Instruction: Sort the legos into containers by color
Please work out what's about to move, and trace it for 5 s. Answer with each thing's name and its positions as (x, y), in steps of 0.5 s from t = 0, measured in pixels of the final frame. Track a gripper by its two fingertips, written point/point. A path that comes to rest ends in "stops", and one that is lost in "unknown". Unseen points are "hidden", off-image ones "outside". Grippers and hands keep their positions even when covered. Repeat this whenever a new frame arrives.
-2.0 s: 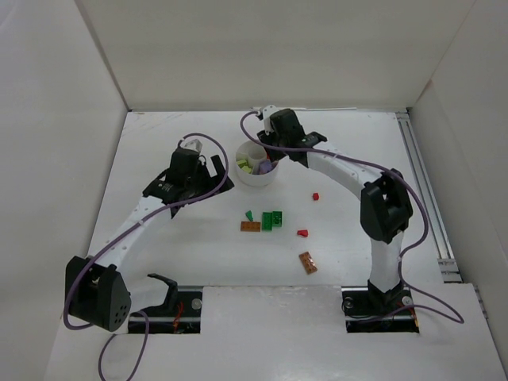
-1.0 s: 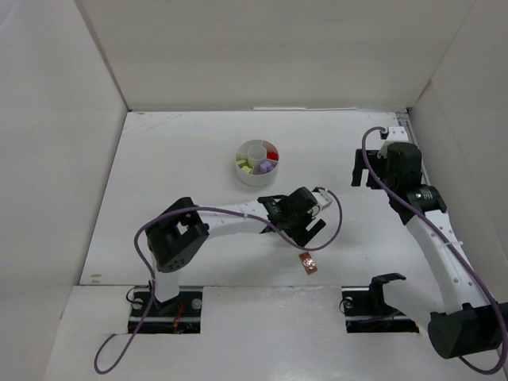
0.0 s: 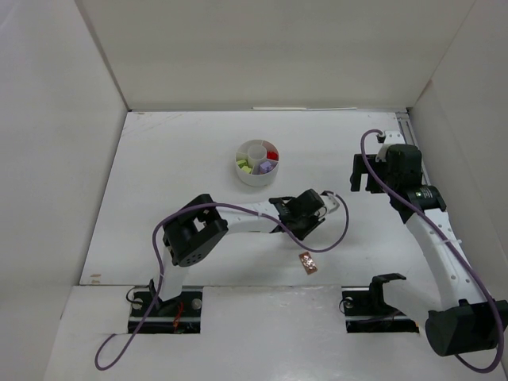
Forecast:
robot's left gripper: (304, 229)/(307, 233) (292, 187)/(295, 189) (280, 137)/(285, 138) (272, 145)/(278, 146) (262, 142)/(289, 148) (230, 148)/(261, 149) (203, 177)/(233, 169) (195, 190)/(221, 179) (203, 194)/(228, 183) stops
robot's right gripper: (352, 178)/(381, 177) (355, 177)/(384, 177) (352, 178)/(380, 178) (351, 177)/(379, 177) (339, 178)/(364, 176) (309, 194)/(326, 189) (312, 189)/(313, 189) (290, 145)/(295, 143) (311, 197)/(326, 195) (315, 196)/(319, 196) (284, 144)/(287, 143)

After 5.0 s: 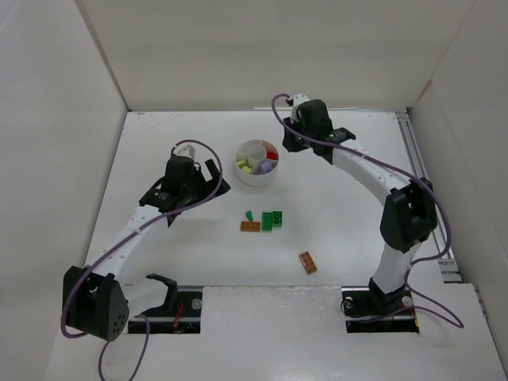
robot's left gripper: (204, 197)/(229, 186) (205, 197)/(230, 187) (208, 197)/(232, 188) (231, 215)/(255, 211) (244, 213)/(257, 210) (249, 214)/(254, 213) (250, 211)/(255, 210) (226, 149)/(231, 147) (234, 131)/(239, 130) (238, 138)/(242, 137) (237, 140)/(248, 139)
robot's right gripper: (284, 144)/(287, 143) (267, 149)/(271, 148) (267, 147)/(279, 143) (312, 168)/(339, 162) (339, 177)/(368, 175) (340, 181)/(369, 179) (343, 182)/(372, 181) (344, 179)/(373, 179) (339, 177)/(368, 176) (337, 174)/(365, 173) (335, 175)/(362, 172)

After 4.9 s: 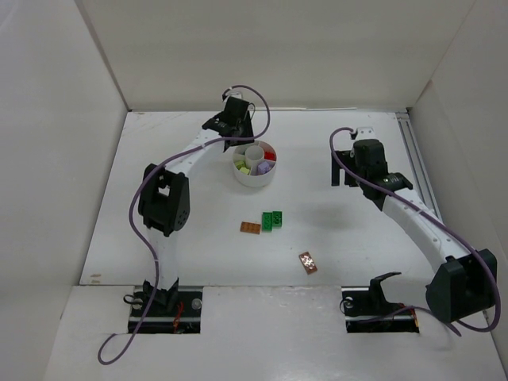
long green lego brick: (267, 221) (267, 221) (267, 221) (268, 220) (270, 213) (268, 208) (270, 200) (268, 196) (260, 195) (234, 165) hidden
short green lego brick: (277, 218) (277, 218) hidden hidden hidden hidden (277, 195) (275, 191) (275, 191) (285, 191) (294, 187)
robot's left gripper: (237, 140)/(248, 139) (214, 148)/(242, 140) (201, 190)/(227, 179) (200, 191)/(226, 179) (209, 188)/(235, 179) (248, 199)/(266, 201) (257, 197)/(270, 199) (265, 197)/(270, 197) (260, 196)/(262, 196) (232, 171)/(236, 170) (232, 140)/(236, 139)
robot's right gripper: (335, 174)/(363, 172) (282, 200)/(305, 185) (270, 223)/(289, 214) (273, 220)/(283, 216) (276, 208)/(284, 203) (271, 204)/(278, 198) (274, 197)/(281, 192) (271, 194)/(278, 189) (272, 196)/(279, 190) (282, 196)/(289, 191) (292, 190)/(299, 186)

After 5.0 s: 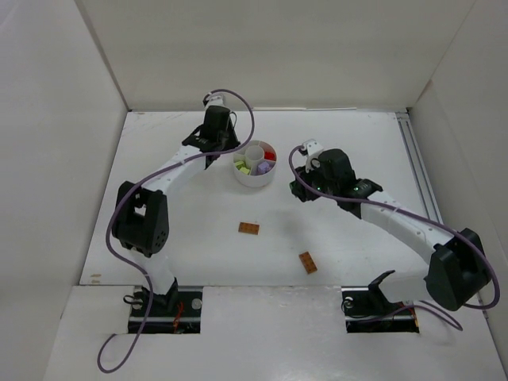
short green lego brick: (294, 187) (299, 183) (300, 183) (293, 163) (251, 134) (239, 139) (240, 141) hidden (245, 151) stops
robot's left gripper: (232, 140)/(236, 139) (240, 145)/(243, 145) (240, 145)/(248, 144) (225, 137)/(250, 132) (192, 164)/(217, 151) (189, 181)/(214, 167) (190, 183)/(215, 169) (192, 185)/(217, 171) (202, 193)/(227, 181) (227, 230)/(249, 212) (239, 239)/(254, 219)
robot's right gripper: (292, 190)/(299, 186) (297, 187)/(305, 183) (298, 186)/(305, 182) (290, 167)/(298, 163) (248, 138)/(254, 132) (237, 143)/(242, 137) (239, 145)/(244, 139) (238, 150)/(248, 140) (245, 128)/(266, 111) (310, 150)/(339, 148) (322, 161)/(352, 161)

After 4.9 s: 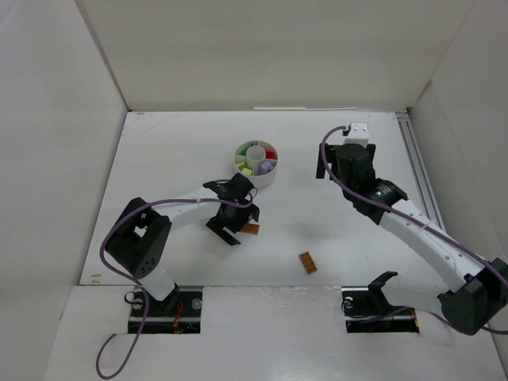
robot's left gripper: (239, 241)/(255, 221) (240, 236)/(251, 217) (242, 232)/(248, 221) (243, 221)/(248, 215) (234, 164)/(239, 157) (232, 137)/(238, 131) (240, 136)/(247, 131) (244, 138)/(251, 134) (243, 147)/(253, 140) (226, 148)/(251, 130) (184, 194)/(205, 172)
robot's right gripper: (323, 161)/(352, 161) (320, 164)/(349, 163) (320, 165)/(350, 164) (324, 164)/(354, 163) (331, 166)/(362, 165) (347, 171)/(377, 173) (357, 172)/(387, 176) (359, 173)/(389, 178) (358, 174)/(388, 178) (345, 180)/(375, 181) (293, 239)/(317, 227)

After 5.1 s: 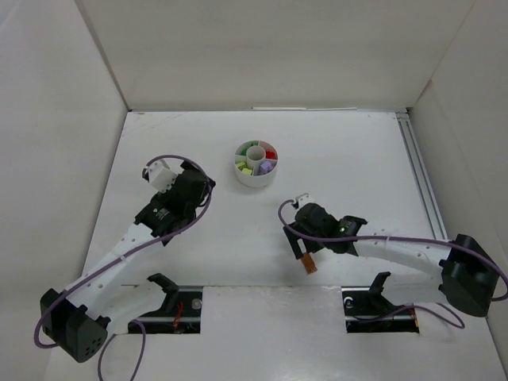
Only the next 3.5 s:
robot's left gripper: (184, 199)/(205, 177) (187, 208)/(208, 186) (187, 211)/(208, 189) (177, 203)/(197, 180) (167, 201)/(186, 179) stops
robot's right gripper: (293, 249)/(316, 237) (304, 259)/(312, 255) (281, 217)/(289, 212) (247, 146)/(254, 140) (241, 139)/(248, 133) (247, 141)/(254, 135) (242, 149)/(259, 136) (279, 134)/(303, 124)

